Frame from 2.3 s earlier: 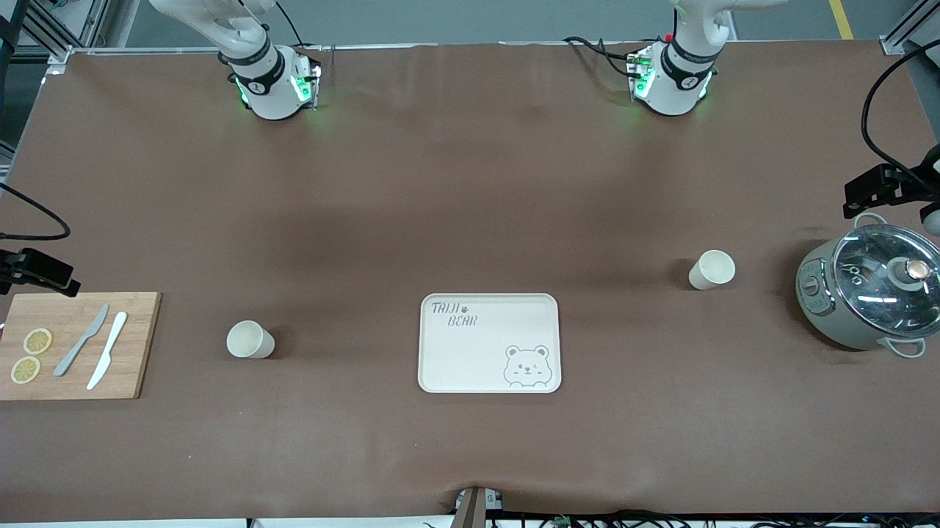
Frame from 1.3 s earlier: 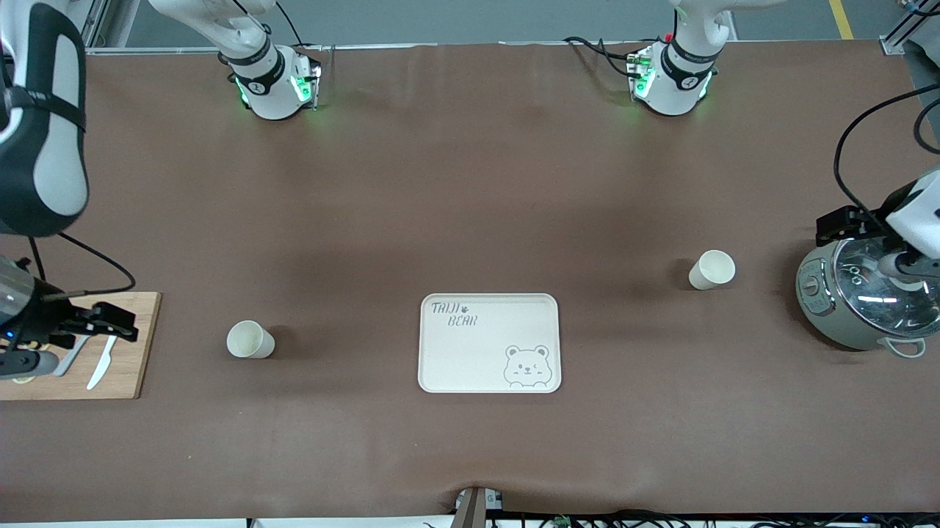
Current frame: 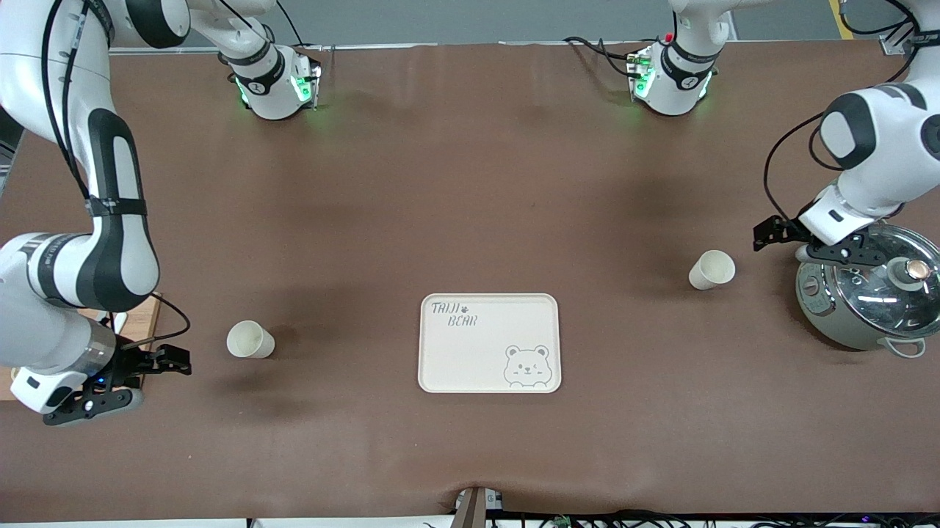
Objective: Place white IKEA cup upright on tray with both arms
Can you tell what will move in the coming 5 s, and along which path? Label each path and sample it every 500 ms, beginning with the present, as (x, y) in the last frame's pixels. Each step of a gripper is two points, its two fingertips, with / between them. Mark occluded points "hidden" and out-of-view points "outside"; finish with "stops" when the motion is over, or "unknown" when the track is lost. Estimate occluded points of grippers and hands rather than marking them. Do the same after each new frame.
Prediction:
white cup: (712, 270) (712, 270) (712, 270) (712, 270) (712, 270) (708, 272) (686, 278) (638, 286) (599, 286) (573, 306) (544, 314)
robot's left gripper: (756, 249)/(800, 254) (735, 258)/(776, 263) (724, 262)/(763, 267) (718, 268)/(757, 273) (708, 274)/(742, 279) (718, 278)/(724, 279) (697, 287)/(699, 287) (643, 292)/(645, 292) (608, 290)/(609, 290) (585, 312)/(586, 312) (551, 317)/(552, 317)
robot's right gripper: (141, 383)/(188, 370) (158, 372)/(202, 360) (168, 361)/(211, 348) (187, 353)/(229, 341) (194, 352)/(235, 340) (196, 354)/(237, 342) (198, 356)/(239, 344) (203, 356)/(244, 344) (204, 361)/(245, 348) (207, 363)/(247, 350) (215, 363)/(247, 352)

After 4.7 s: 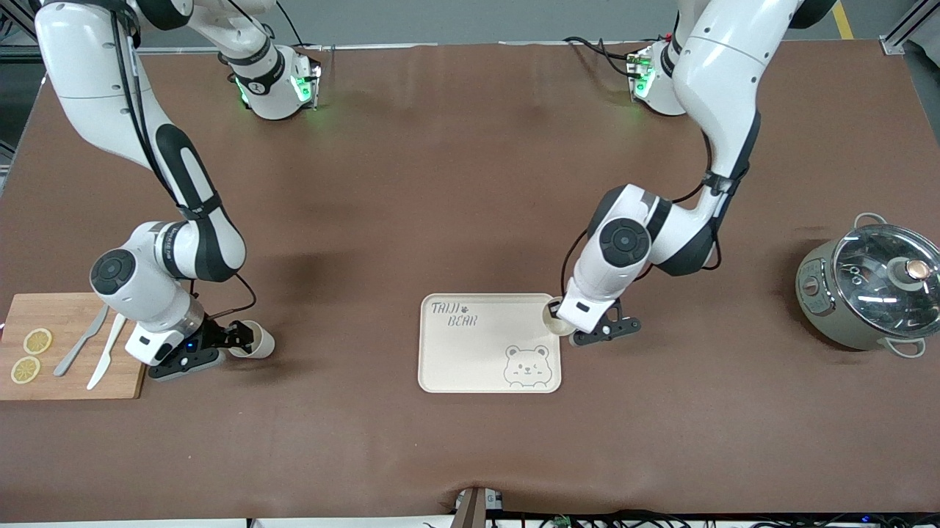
white cup: (250, 340) (252, 343) (252, 350) (295, 345) (338, 340) (389, 338) (427, 338) (443, 338) (452, 336) (458, 334) (461, 333)
white cup: (561, 315) (531, 314) (526, 318) (525, 322) stops
robot's left gripper: (570, 317)/(572, 317) (542, 315)/(544, 314) (535, 319)/(537, 319) (535, 326)/(537, 326) (534, 328)/(535, 327) (532, 331)/(539, 329) (522, 330)/(551, 322) (540, 323)/(580, 309) (606, 330)/(651, 320) (677, 330)/(724, 325) (711, 312)/(761, 305)
robot's right gripper: (207, 363)/(247, 350) (225, 362)/(245, 355) (237, 360)/(239, 360) (243, 359)/(245, 358) (306, 348)/(308, 348) (380, 337)/(382, 337) (418, 336)/(420, 337) (432, 337)/(434, 338) (439, 337)/(441, 337) (444, 336)/(446, 337) (428, 336)/(457, 343)

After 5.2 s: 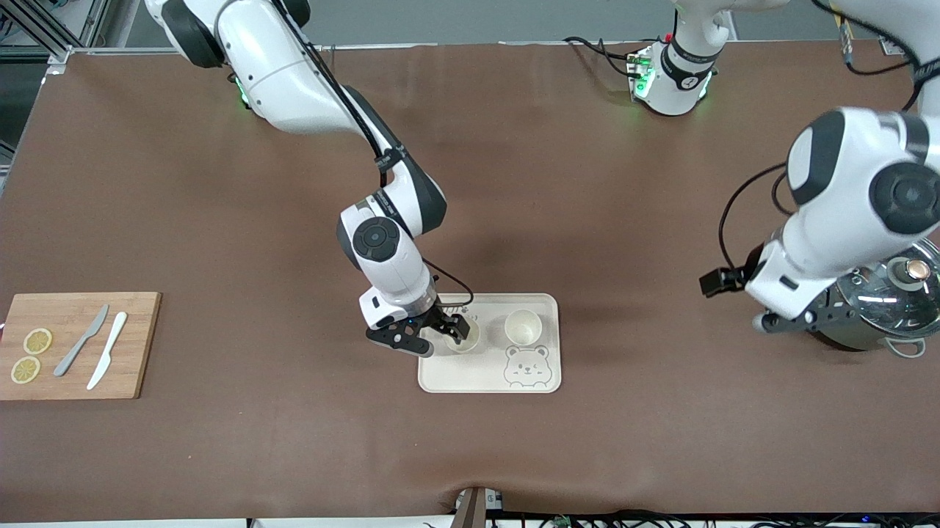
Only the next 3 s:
robot's left gripper: (709, 292)/(761, 286) (711, 236)/(768, 234) (739, 198)/(797, 200) (763, 192)/(825, 195) (790, 195)/(853, 198) (806, 198)/(872, 204) (820, 196)/(886, 201)
robot's right gripper: (420, 330)/(458, 339) (363, 273)/(410, 284) (178, 223)/(233, 227) (66, 219)/(122, 218) (53, 222)/(111, 221) stops

